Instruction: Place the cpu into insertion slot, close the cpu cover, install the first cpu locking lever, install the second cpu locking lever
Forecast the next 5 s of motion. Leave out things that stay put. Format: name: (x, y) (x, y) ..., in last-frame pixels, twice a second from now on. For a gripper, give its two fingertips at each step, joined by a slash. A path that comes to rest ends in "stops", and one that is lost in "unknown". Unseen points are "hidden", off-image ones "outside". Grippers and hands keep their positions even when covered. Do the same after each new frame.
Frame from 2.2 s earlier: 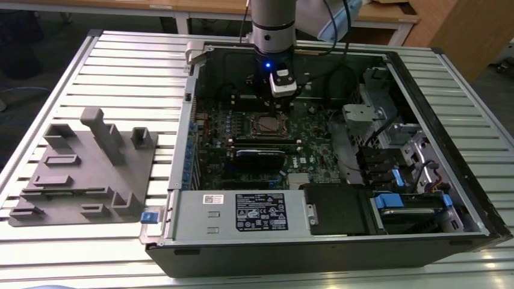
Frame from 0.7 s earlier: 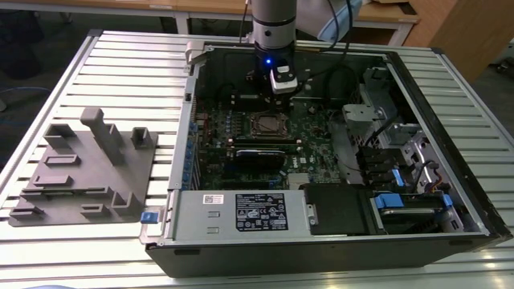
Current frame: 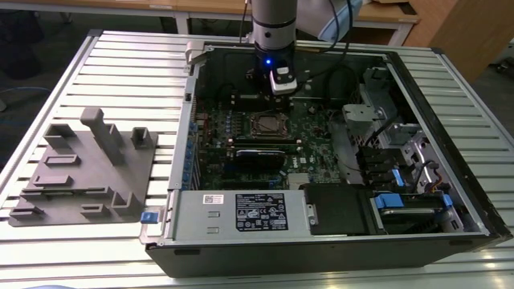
gripper: (275, 112)/(275, 112) (274, 110)/(274, 110) (274, 110)/(274, 110) (274, 110)/(274, 110) (275, 106)/(275, 106) stops

